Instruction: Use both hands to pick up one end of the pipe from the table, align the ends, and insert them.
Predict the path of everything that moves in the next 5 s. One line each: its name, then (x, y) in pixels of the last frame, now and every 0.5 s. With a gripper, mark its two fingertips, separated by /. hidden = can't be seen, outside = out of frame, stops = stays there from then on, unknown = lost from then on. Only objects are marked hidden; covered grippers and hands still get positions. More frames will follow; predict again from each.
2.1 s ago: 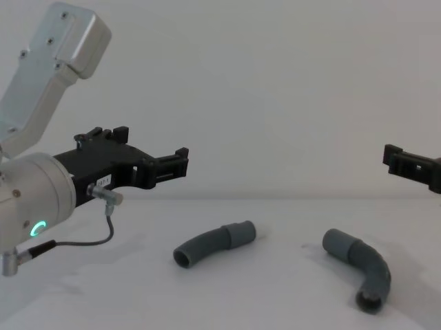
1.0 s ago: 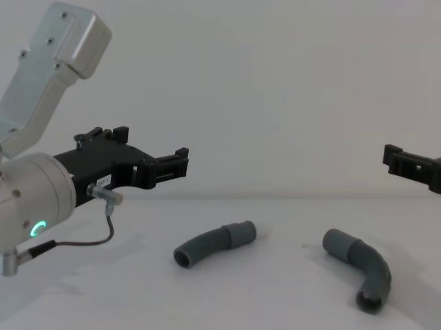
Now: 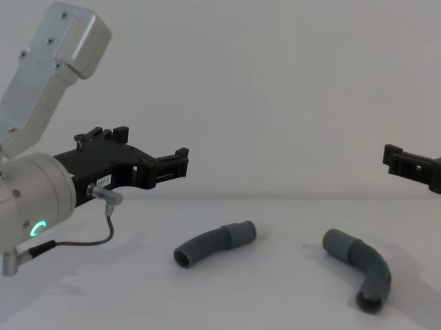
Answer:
robot's left gripper: (127, 132)/(184, 155) (127, 132)/(184, 155) (127, 132)/(184, 155) (127, 132)/(184, 155) (127, 132)/(184, 155) (132, 132)/(189, 155) (151, 128)/(204, 149) (159, 137)/(208, 158) (168, 158)/(213, 182) (169, 188)/(211, 213) (180, 204)/(220, 231)
robot's right gripper: (386, 150)/outside (386, 150)/outside (386, 150)/outside (386, 150)/outside (386, 150)/outside (384, 149)/outside (352, 143)/(412, 136) (327, 156)/(385, 150) (314, 182)/(370, 174) (314, 203)/(369, 194) (317, 220)/(372, 206)

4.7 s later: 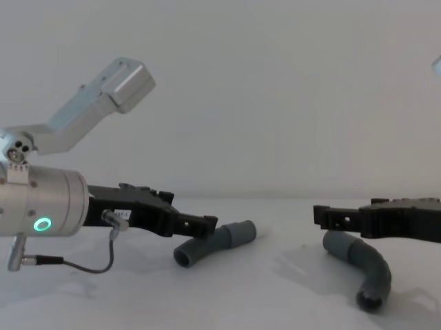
gray hose with white connector: (219, 241) (219, 241) (219, 240) (217, 238) (220, 240) (218, 239) (219, 239) (220, 240) (220, 240) (220, 240) (221, 229)
gray bent hose: (363, 267) (363, 267) (363, 267) (363, 267) (363, 267) (363, 267) (365, 264) (367, 261) (368, 259) (368, 260) (372, 248)
robot's left gripper: (172, 199)/(213, 225) (185, 208)/(225, 235) (190, 220)/(228, 244) (189, 217)/(226, 239) (200, 215)/(235, 236) (204, 225)/(237, 245) (206, 229)/(236, 247) (213, 234)/(228, 243) (215, 235)/(225, 241) (215, 235)/(225, 241) (216, 224)/(225, 231)
robot's right gripper: (315, 212)/(370, 201) (319, 225)/(373, 210) (325, 232)/(378, 216) (329, 238)/(380, 222) (332, 247)/(382, 231) (332, 250)/(383, 235) (333, 250)/(378, 236) (345, 247)/(366, 240) (350, 245)/(363, 241) (351, 245)/(362, 241) (354, 234)/(364, 231)

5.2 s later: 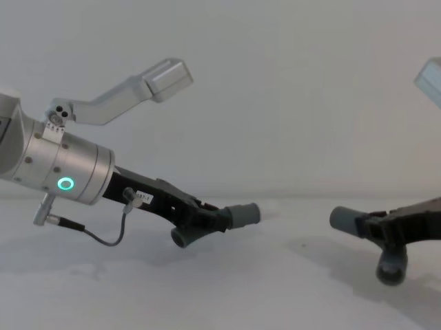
gray hose with white connector: (222, 221) (223, 198) (226, 168) (228, 142) (229, 122) (228, 114) stops
gray bent hose: (376, 240) (391, 209) (409, 172) (412, 162) (397, 177) (377, 157) (367, 143) (361, 138) (364, 135) stops
robot's left gripper: (216, 216)/(225, 224) (217, 188)/(224, 200) (219, 159)/(223, 174) (220, 130)/(222, 148) (221, 105)/(220, 126) (221, 97)/(219, 119) stops
robot's right gripper: (357, 222)/(367, 218) (372, 188)/(381, 181) (389, 154)/(396, 145) (394, 142)/(400, 130) (370, 164)/(375, 153) (350, 138)/(355, 126) (340, 126)/(344, 113) (333, 118)/(337, 105) (341, 116)/(345, 104) (344, 115)/(347, 103) (339, 120)/(343, 108)

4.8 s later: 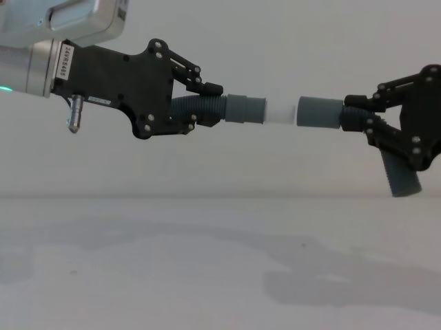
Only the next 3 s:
robot's right gripper: (340, 117)/(344, 105) (338, 122)/(341, 111) (334, 118)/(338, 106) (334, 114)/(338, 103) (335, 115)/(339, 103) (331, 111)/(334, 100) (329, 108)/(331, 98)

